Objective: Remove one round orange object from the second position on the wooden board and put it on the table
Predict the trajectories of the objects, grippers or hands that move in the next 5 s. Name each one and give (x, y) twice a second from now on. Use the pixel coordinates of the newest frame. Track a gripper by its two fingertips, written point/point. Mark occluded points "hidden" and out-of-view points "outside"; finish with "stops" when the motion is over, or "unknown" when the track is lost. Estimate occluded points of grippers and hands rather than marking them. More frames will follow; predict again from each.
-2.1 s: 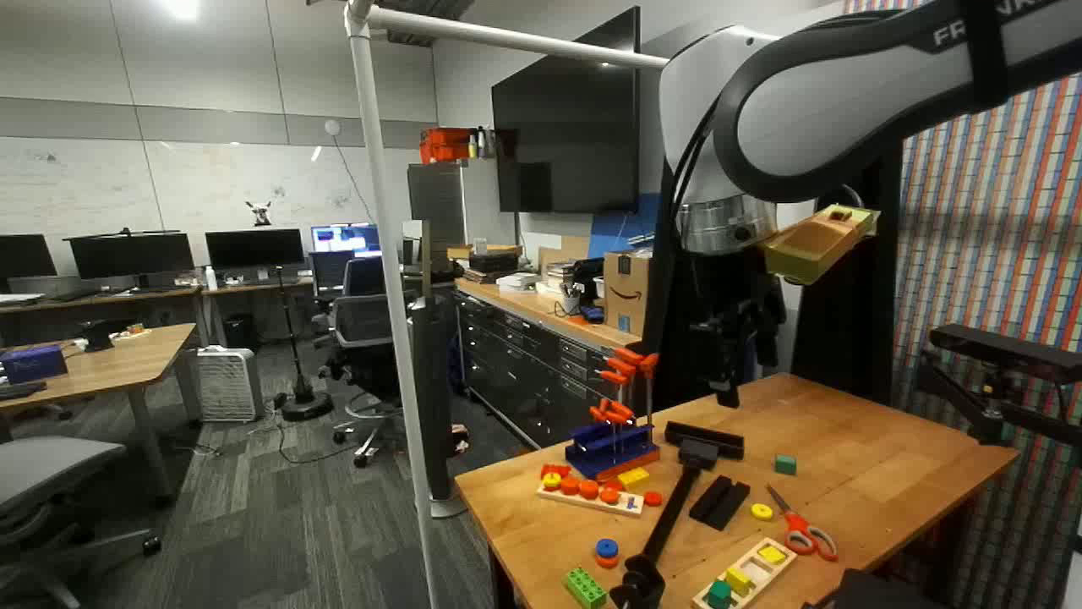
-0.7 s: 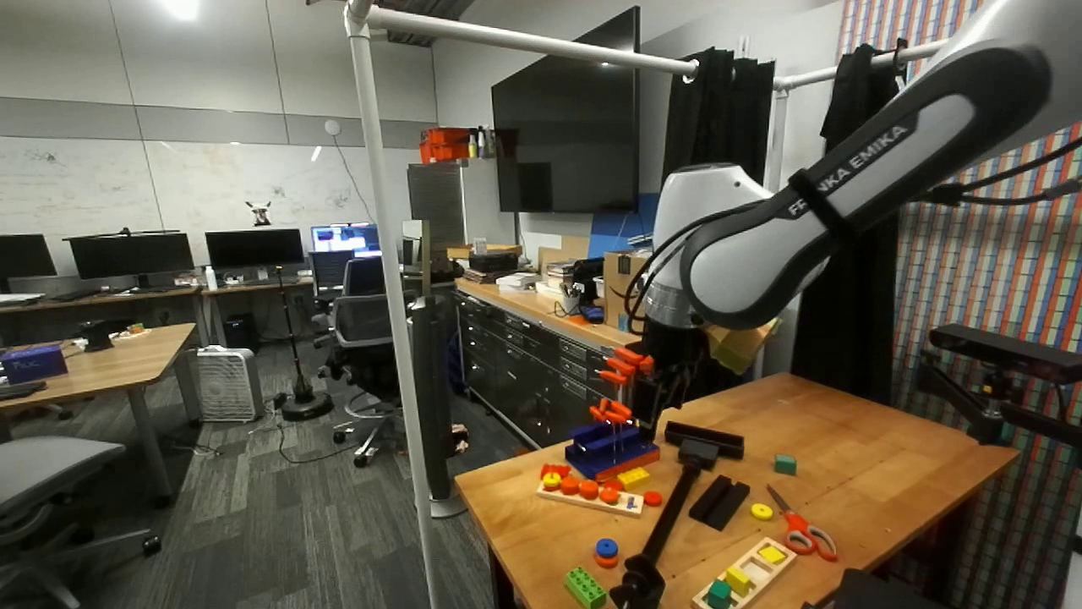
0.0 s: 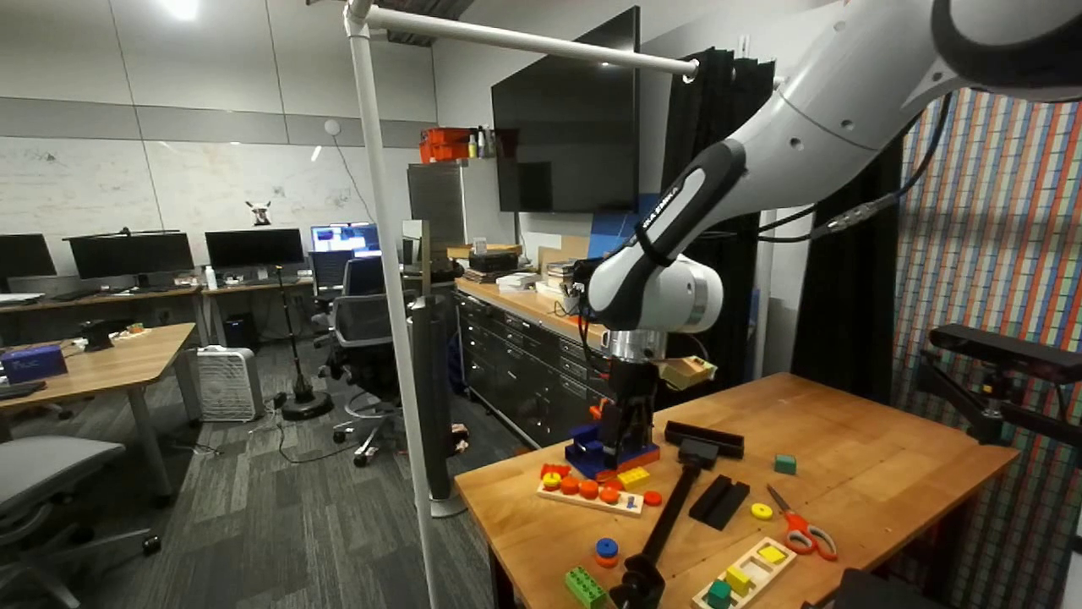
gripper: (635, 452)/(613, 467) (635, 464)/(619, 477) (628, 467)/(616, 485) (617, 467)/(605, 488) (624, 460)/(611, 481) (622, 463)/(609, 484) (619, 468)/(606, 490) (619, 476)/(606, 497) (622, 482)/(609, 503) stops

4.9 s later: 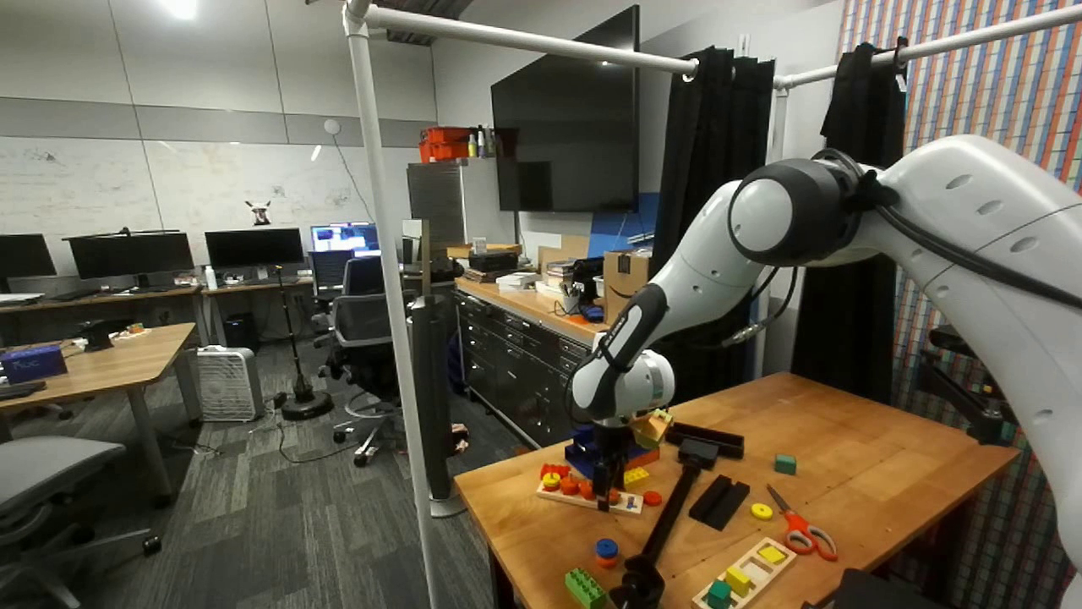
orange ring: (609, 496) (607, 497) (605, 499) (598, 494) (592, 481) (592, 491) (589, 532) (585, 545) (582, 552) stops
gripper: (618, 488)/(605, 509) (617, 494)/(607, 511) (613, 498)/(607, 508) (606, 493)/(600, 503) (596, 474)/(589, 485) (598, 481)/(592, 493) (595, 526)/(589, 540) (592, 545)/(586, 558) (589, 549)/(583, 563) (590, 539)/(578, 566) (576, 480)/(558, 506)

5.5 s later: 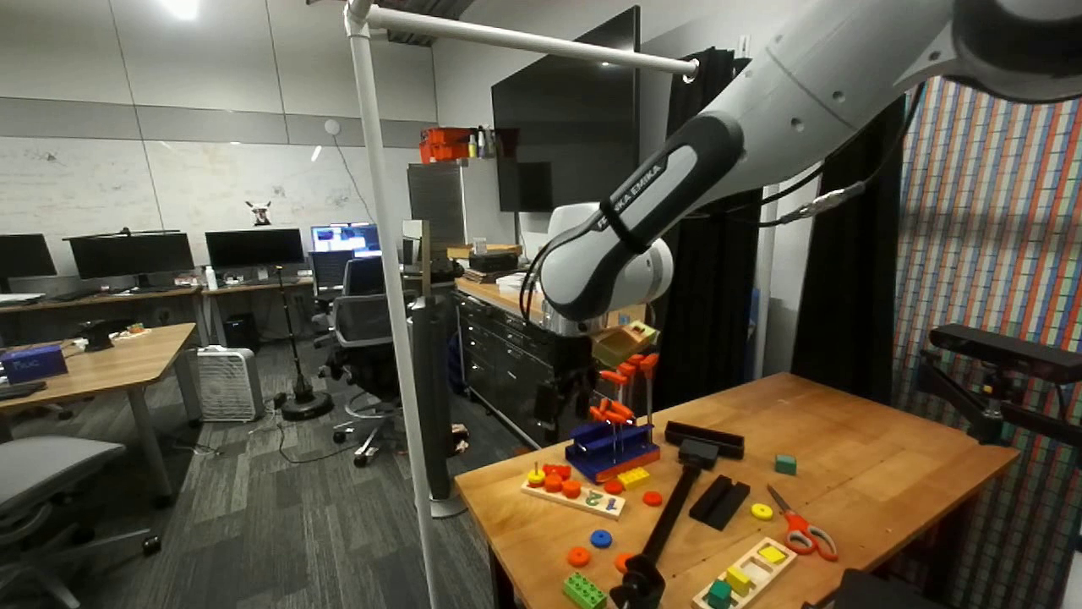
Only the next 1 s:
gripper: (580, 418)/(553, 441) (631, 382)/(598, 403) (719, 375)/(688, 395)

